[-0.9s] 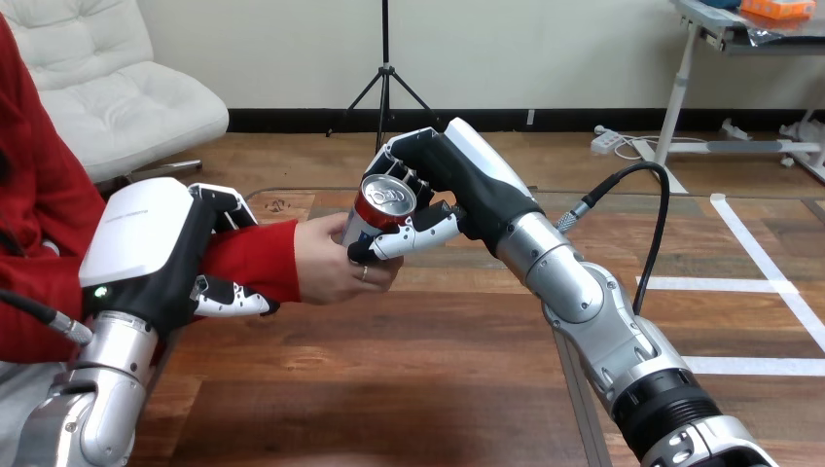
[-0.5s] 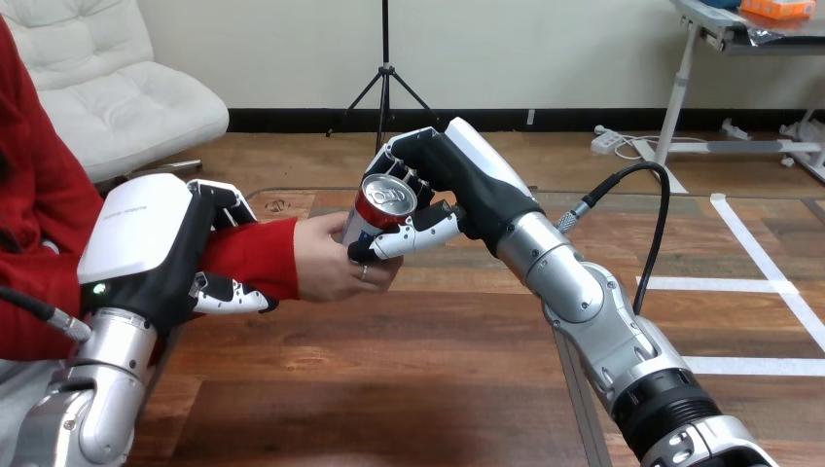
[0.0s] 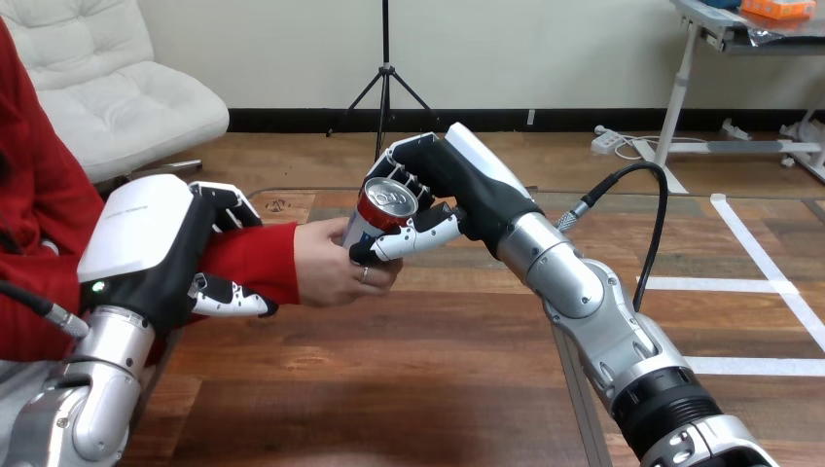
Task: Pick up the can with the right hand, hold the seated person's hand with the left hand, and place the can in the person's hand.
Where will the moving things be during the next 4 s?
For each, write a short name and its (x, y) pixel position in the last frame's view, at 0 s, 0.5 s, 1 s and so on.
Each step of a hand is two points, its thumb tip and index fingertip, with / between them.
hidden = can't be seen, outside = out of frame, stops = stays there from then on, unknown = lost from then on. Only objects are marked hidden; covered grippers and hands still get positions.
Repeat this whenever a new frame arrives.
red and white can: (376, 223) (375, 223) (379, 234) (378, 251) (363, 269) (320, 293) (277, 302) (254, 294) (246, 291)
left robot hand: (276, 310)/(260, 227) (299, 299)/(272, 204) (341, 271)/(298, 171) (364, 270)/(319, 170) (369, 295)/(323, 189) (367, 301)/(328, 205) (349, 300)/(328, 200) (316, 318)/(316, 205) (299, 340)/(315, 224)
right robot hand: (351, 253)/(362, 184) (346, 244)/(357, 192) (334, 225)/(349, 194) (342, 210)/(344, 191) (361, 197)/(350, 177) (397, 206)/(376, 162) (454, 223)/(419, 163) (532, 248)/(477, 173) (604, 272)/(521, 185)
human hand: (357, 222)/(401, 244) (356, 219)/(398, 243) (354, 232)/(399, 254) (357, 245)/(398, 269) (344, 260)/(386, 288) (302, 285)/(341, 315) (259, 298)/(300, 325) (237, 299)/(284, 316) (227, 302)/(274, 315)

